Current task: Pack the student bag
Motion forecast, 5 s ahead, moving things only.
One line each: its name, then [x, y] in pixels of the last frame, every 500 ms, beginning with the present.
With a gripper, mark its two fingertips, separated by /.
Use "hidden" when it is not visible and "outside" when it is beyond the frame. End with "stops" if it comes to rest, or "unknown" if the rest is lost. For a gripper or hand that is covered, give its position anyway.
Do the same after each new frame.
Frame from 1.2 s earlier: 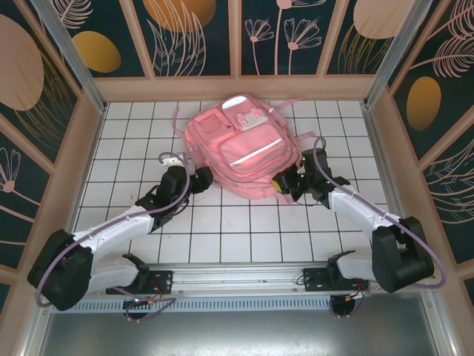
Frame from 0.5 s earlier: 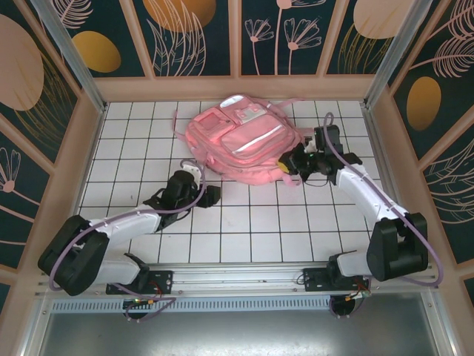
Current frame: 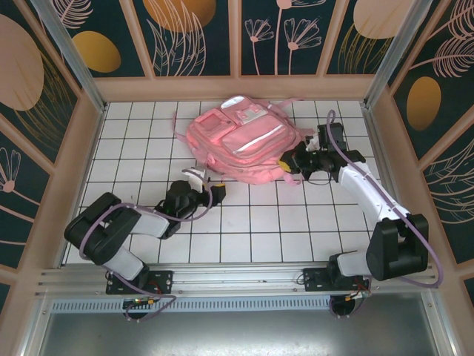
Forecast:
pink backpack: [245, 140] [245, 140] [246, 141] [247, 142] [248, 143] [246, 148] [243, 157] [243, 159] [237, 160] [230, 163] [230, 163]
robot's left gripper: [210, 179]/[224, 184] [220, 172]/[227, 174] [223, 180]/[223, 180] [214, 176]/[214, 176] [210, 176]/[216, 177] [186, 164]/[209, 164] [153, 153]/[181, 148] [141, 150]/[171, 146] [113, 166]/[139, 154] [113, 170]/[138, 159] [124, 166]/[150, 161]
robot's right gripper: [278, 162]/[279, 162] [278, 163]/[278, 164] [279, 163]/[279, 164] [281, 163]/[282, 164] [285, 167]/[285, 168] [276, 181]/[278, 183] [249, 198]/[261, 201] [277, 164]/[301, 167] [280, 160]/[298, 171] [296, 157]/[318, 166] [322, 160]/[347, 166]

